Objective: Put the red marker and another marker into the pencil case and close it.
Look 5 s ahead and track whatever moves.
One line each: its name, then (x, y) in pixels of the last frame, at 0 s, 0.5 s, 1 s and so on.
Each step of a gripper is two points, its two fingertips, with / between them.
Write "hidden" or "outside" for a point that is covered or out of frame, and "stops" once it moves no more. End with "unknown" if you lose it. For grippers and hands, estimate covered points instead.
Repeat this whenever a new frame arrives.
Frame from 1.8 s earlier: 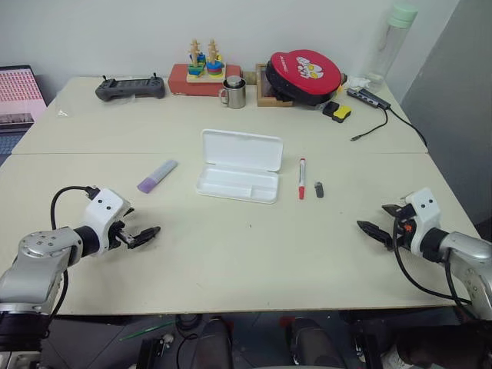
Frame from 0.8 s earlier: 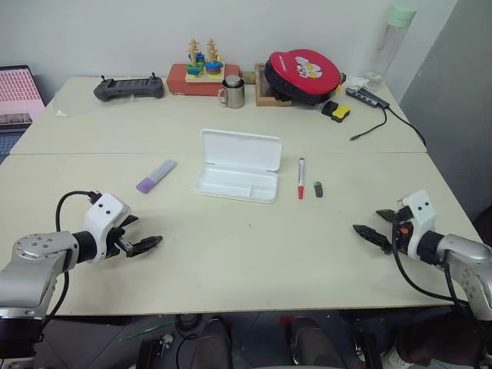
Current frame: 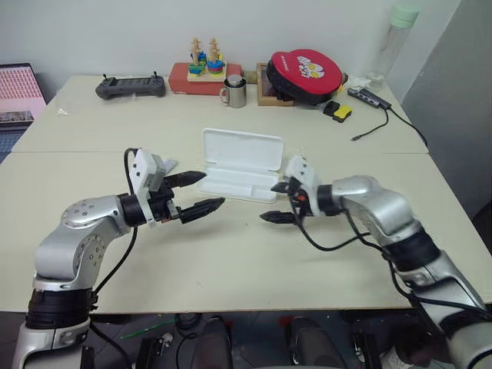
white pencil case: (239, 166) (239, 166) (242, 166) (232, 186) (229, 191) stops
left gripper: (225, 199)/(207, 175) (214, 191)/(194, 169) (210, 191)/(190, 169) (207, 201)/(187, 178) (222, 203)/(204, 178) (242, 201)/(226, 174) (247, 200)/(231, 172) (251, 198)/(235, 170) (254, 197)/(238, 168) (256, 194)/(239, 165) (256, 192)/(239, 163)
right gripper: (260, 216)/(271, 189) (256, 209)/(262, 193) (253, 204)/(256, 197) (248, 220)/(250, 216) (268, 203)/(279, 193) (283, 181)/(304, 166) (287, 183)/(307, 171) (292, 185)/(310, 175) (295, 180)/(310, 174) (288, 175)/(308, 171) (288, 174)/(303, 170)

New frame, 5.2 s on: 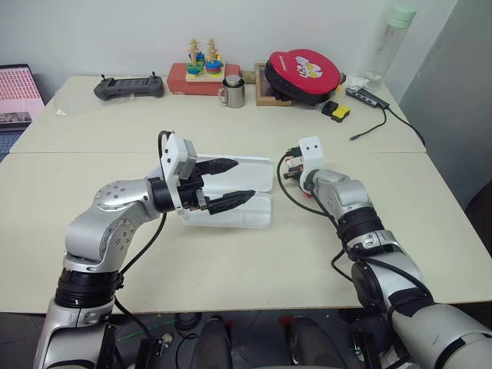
red marker: (298, 177) (273, 118) (228, 193) (228, 196) (234, 195) stops
purple highlighter: (157, 176) hidden (157, 176) (157, 176) (157, 176) (157, 176) (159, 175) (173, 163) (200, 133) (213, 189) (215, 211)
left gripper: (255, 192)/(238, 163) (217, 189)/(198, 162) (185, 222)/(165, 198) (187, 218)/(165, 195) (171, 191)/(142, 178) (169, 183)/(141, 174) (168, 186)/(146, 179) (174, 176)/(160, 170) (196, 152)/(185, 142) (202, 199)/(198, 185) (202, 217)/(201, 202)
right gripper: (291, 175)/(301, 171) (259, 110)/(268, 103) (214, 195)/(219, 188) (210, 201)/(215, 188) (200, 200)/(212, 167) (204, 173)/(225, 143) (209, 173)/(231, 143) (219, 178)/(239, 146) (243, 189)/(259, 154) (255, 204)/(270, 170) (256, 209)/(271, 176)

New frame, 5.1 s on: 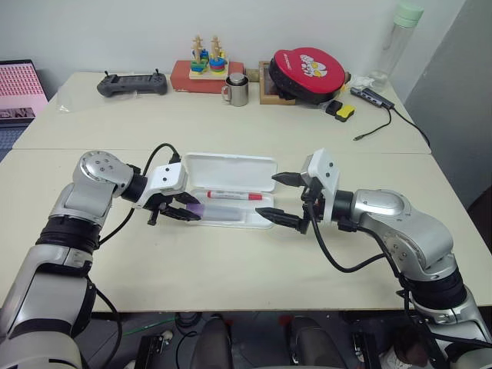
small dark gray eraser: hidden hidden (311, 188) (311, 188) (312, 188) (312, 183) (291, 171) (253, 212) (258, 218) stops
left gripper: (201, 218)/(201, 203) (222, 214)/(222, 184) (266, 197)/(256, 166) (275, 194)/(262, 164) (274, 193)/(261, 162) (272, 194)/(259, 162) (255, 202)/(243, 170) (224, 215)/(214, 186) (222, 209)/(210, 181) (201, 181)/(181, 160) (188, 165)/(167, 148)
right gripper: (255, 209)/(271, 177) (266, 197)/(285, 168) (306, 187)/(329, 172) (308, 190)/(330, 179) (302, 188)/(323, 182) (308, 188)/(317, 183) (289, 176)/(297, 170) (250, 215)/(258, 208) (249, 206)/(260, 192) (241, 153)/(257, 136) (248, 148)/(251, 139)

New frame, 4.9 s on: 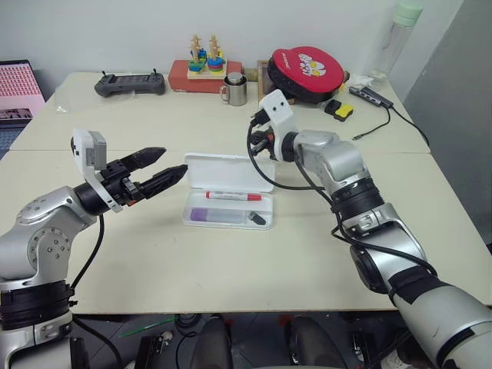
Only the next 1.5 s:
white pencil case: (229, 191) (229, 197) (229, 203) (228, 208)
left gripper: (188, 165)/(166, 149) (187, 168)/(163, 153) (185, 172)/(158, 159) (178, 176)/(148, 166)
right gripper: (251, 143)/(253, 135) (258, 157)/(262, 149) (270, 168)/(276, 160) (288, 178)/(298, 169)

